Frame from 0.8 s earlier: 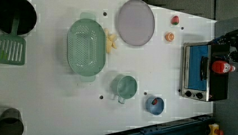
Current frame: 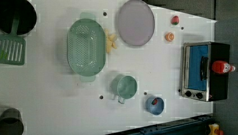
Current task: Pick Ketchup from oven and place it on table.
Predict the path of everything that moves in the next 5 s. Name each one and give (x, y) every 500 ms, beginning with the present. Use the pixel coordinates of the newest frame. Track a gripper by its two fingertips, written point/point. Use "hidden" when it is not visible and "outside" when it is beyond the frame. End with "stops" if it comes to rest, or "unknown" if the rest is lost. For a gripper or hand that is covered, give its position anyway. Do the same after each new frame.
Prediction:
red ketchup bottle: (222, 67) (222, 67) (222, 67) (222, 69) (221, 66) (230, 62) (227, 56) (199, 57) (171, 71) (161, 70) (155, 72)
black robot gripper: outside outside outside (226, 61)/(225, 78) (222, 60)/(223, 73) outside outside (194, 49)/(205, 63) (167, 65)/(176, 75) (158, 64)/(167, 75) (167, 60)/(177, 74)

